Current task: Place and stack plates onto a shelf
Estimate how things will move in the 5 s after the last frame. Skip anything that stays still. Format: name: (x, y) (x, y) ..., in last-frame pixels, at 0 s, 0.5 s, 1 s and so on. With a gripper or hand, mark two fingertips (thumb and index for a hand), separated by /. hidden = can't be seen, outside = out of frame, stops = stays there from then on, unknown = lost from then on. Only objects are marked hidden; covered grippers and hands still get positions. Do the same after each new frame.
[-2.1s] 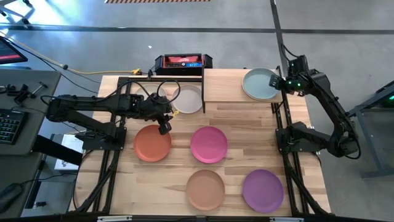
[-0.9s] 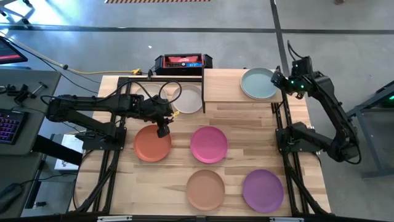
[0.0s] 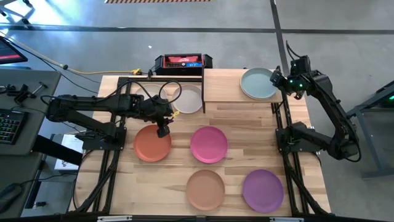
robot's left gripper: (172, 116)/(173, 121) (172, 116)/(173, 120) (172, 116)/(174, 120) (173, 120)/(175, 124) (169, 128)/(171, 132) (162, 133)/(163, 138) (160, 136)/(161, 141) (160, 138)/(162, 142) (164, 141)/(167, 145) (170, 144)/(173, 147) (171, 142)/(174, 146)
robot's right gripper: (273, 84)/(278, 87) (273, 84)/(277, 87) (265, 91)/(269, 93) (253, 97)/(256, 98) (232, 118)/(236, 118) (218, 143)/(222, 143) (217, 165)/(221, 164) (217, 174)/(221, 172) (219, 178)/(223, 175) (219, 180)/(223, 177) (219, 181)/(223, 178)

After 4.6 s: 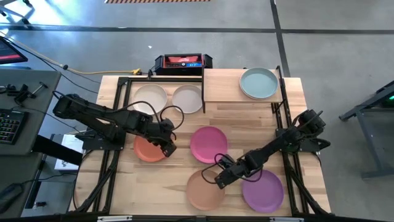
peach plate: (206, 190) (206, 190) (207, 190) (210, 190) (216, 180) (229, 154) (241, 124) (254, 99) (260, 85) (261, 81) (261, 80)
robot's left gripper: (170, 144)/(173, 147) (171, 142)/(174, 146) (171, 141)/(174, 145) (171, 141)/(174, 145) (171, 141)/(174, 145) (172, 140)/(174, 144) (173, 136)/(175, 140) (174, 130)/(176, 135) (173, 114)/(175, 119) stops
robot's right gripper: (219, 180)/(223, 177) (220, 181)/(223, 178) (222, 180)/(222, 179) (222, 180)/(222, 180) (231, 171)/(231, 171) (246, 146)/(246, 146) (259, 122)/(259, 122) (270, 104)/(270, 104) (276, 95)/(276, 95) (275, 90)/(275, 90) (278, 86)/(278, 86)

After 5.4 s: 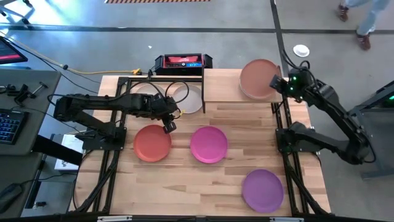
small white lid: (301, 51) (301, 51) (301, 51) (301, 51) (301, 51) (301, 51) (301, 51) (301, 51) (301, 51) (301, 51) (309, 45)
person's hand: outside outside outside outside outside outside outside outside outside (333, 28)/(321, 28) (314, 47)/(305, 44)
robot's right gripper: (276, 86)/(276, 86) (277, 88)/(277, 88) (276, 85)/(276, 85) (275, 85)/(277, 86) (273, 85)/(277, 87) (273, 85)/(277, 86) (271, 86)/(275, 87) (272, 86)/(276, 88) (271, 85)/(274, 86) (270, 87)/(273, 88) (269, 90)/(271, 91)

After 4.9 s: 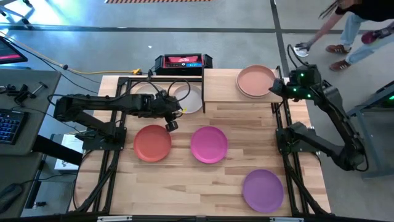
light grey plate: (188, 99) (188, 99) (188, 99) (188, 99) (188, 99) (184, 98) (181, 95) (178, 91) (177, 90) (178, 91) (181, 95)
small white lid: (301, 51) (342, 25) hidden hidden hidden hidden hidden hidden hidden hidden hidden
person's hand: (306, 52)/(297, 49) (345, 25)/(338, 23) outside outside outside outside outside outside outside outside outside
robot's left gripper: (177, 108)/(178, 113) (176, 107)/(176, 112) (179, 111)/(179, 115) (181, 111)/(180, 115) (181, 110)/(180, 114) (180, 113)/(180, 113) (182, 112)/(182, 112) (182, 106)/(182, 106) (172, 102)/(172, 102) (172, 102)/(172, 102) (176, 112)/(176, 113)
robot's right gripper: (269, 89)/(271, 90) (269, 93)/(271, 94) (269, 95)/(271, 96) (269, 95)/(271, 96) (269, 95)/(271, 96) (269, 95)/(271, 96) (269, 95)/(271, 96) (269, 95)/(271, 96) (266, 97)/(268, 98) (256, 100)/(257, 100) (242, 110)/(245, 109)

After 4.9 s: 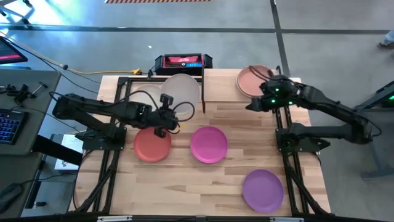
light grey plate: (180, 94) (184, 98) (186, 109) (187, 119) (188, 126) (189, 127) (191, 128) (192, 127) (193, 124) (204, 112) (226, 94)
robot's left gripper: (176, 112)/(175, 112) (177, 117)/(177, 117) (175, 126)/(175, 126) (174, 137)/(174, 137) (173, 140)/(173, 140) (177, 141)/(177, 141) (180, 142)/(180, 142) (181, 140)/(180, 140) (182, 133)/(180, 137) (178, 122)/(177, 128) (168, 109)/(169, 116)
robot's right gripper: (245, 108)/(247, 108) (226, 117)/(228, 117) (214, 124)/(216, 124) (210, 120)/(212, 120) (208, 124)/(210, 124) (205, 126)/(208, 126) (206, 126)/(207, 126) (206, 125)/(207, 126) (207, 125)/(207, 125) (217, 118)/(217, 118) (242, 96)/(242, 96)

